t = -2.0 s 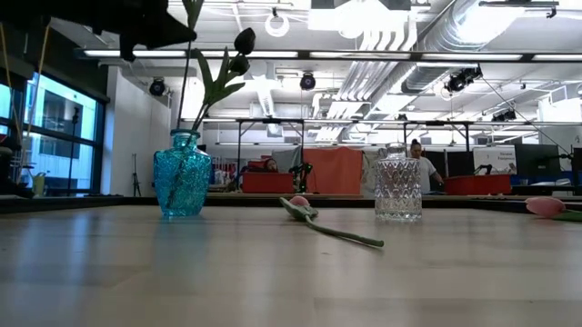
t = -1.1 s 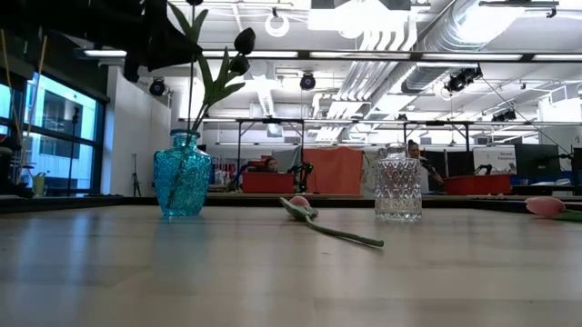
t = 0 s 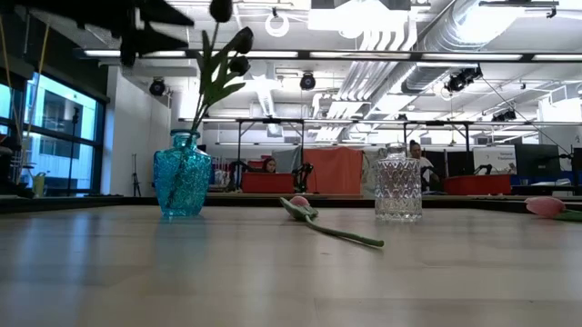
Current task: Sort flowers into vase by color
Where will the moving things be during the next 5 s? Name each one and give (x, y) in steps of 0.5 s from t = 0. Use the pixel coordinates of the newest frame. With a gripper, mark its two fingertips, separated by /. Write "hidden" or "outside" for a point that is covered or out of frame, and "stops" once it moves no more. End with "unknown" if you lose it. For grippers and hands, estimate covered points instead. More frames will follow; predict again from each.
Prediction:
pink tulip with green stem: (314, 223) (314, 223) (314, 223) (314, 223) (314, 223) (309, 220) (374, 160) (419, 53) (412, 10) (393, 20) (380, 48)
robot's left gripper: (189, 49)/(194, 30) outside outside outside outside outside outside outside outside outside outside
robot's right gripper: outside (421, 45)/(427, 68) (403, 68)/(416, 107) (294, 162)/(321, 176) (290, 206)/(316, 205) (295, 225)/(315, 224) (356, 167)/(357, 167) (366, 45)/(366, 46) outside (363, 1)/(363, 1) (373, 31)/(373, 31)

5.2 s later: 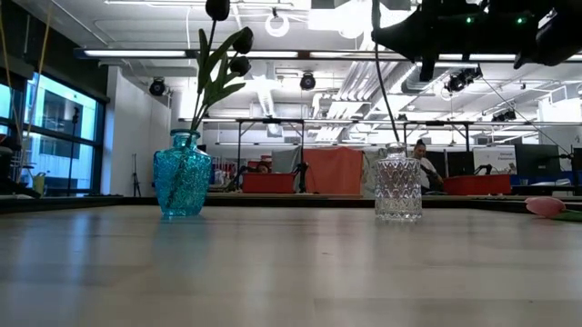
pink tulip with green stem: (377, 62) (377, 77) (367, 92) (361, 102) stops
robot's right gripper: (371, 38)/(371, 38) (368, 57)/(368, 57) (374, 76)/(379, 88) (473, 114)/(489, 129) outside outside outside outside outside outside outside

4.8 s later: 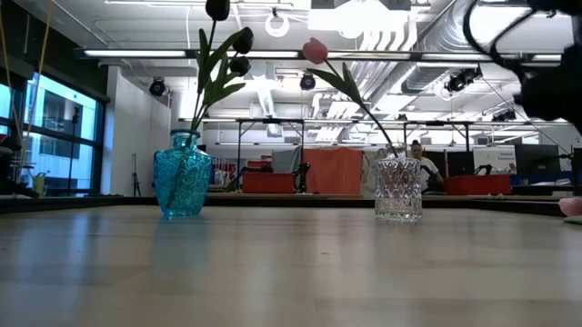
pink tulip with green stem: (578, 213) (578, 213) (573, 215) (514, 115) (429, 32) (409, 45) (394, 59) (386, 67) (379, 86) (373, 99) (371, 100)
robot's right gripper: outside outside outside (506, 123)/(507, 123) (431, 28)/(431, 28) outside (389, 25)/(389, 25) (375, 39)/(375, 39) (378, 48)/(379, 51) (409, 33)/(408, 53) (424, 14)/(424, 24)

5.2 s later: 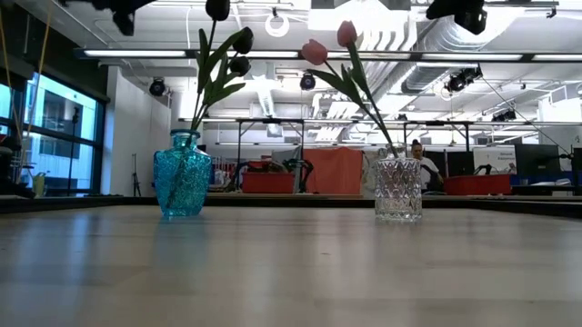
robot's left gripper: outside (151, 26)/(151, 26) (152, 60)/(152, 60) (152, 63)/(152, 63) (152, 63)/(152, 63) (152, 62)/(152, 62) (152, 62)/(152, 62) (150, 76)/(150, 75) stops
robot's right gripper: (429, 17)/(429, 19) (427, 7)/(427, 8) (469, 25)/(469, 25) (442, 28)/(442, 28) (457, 49)/(457, 49) (461, 103)/(461, 103) (469, 61)/(469, 61) (469, 64)/(469, 64) (469, 72)/(469, 72) stops

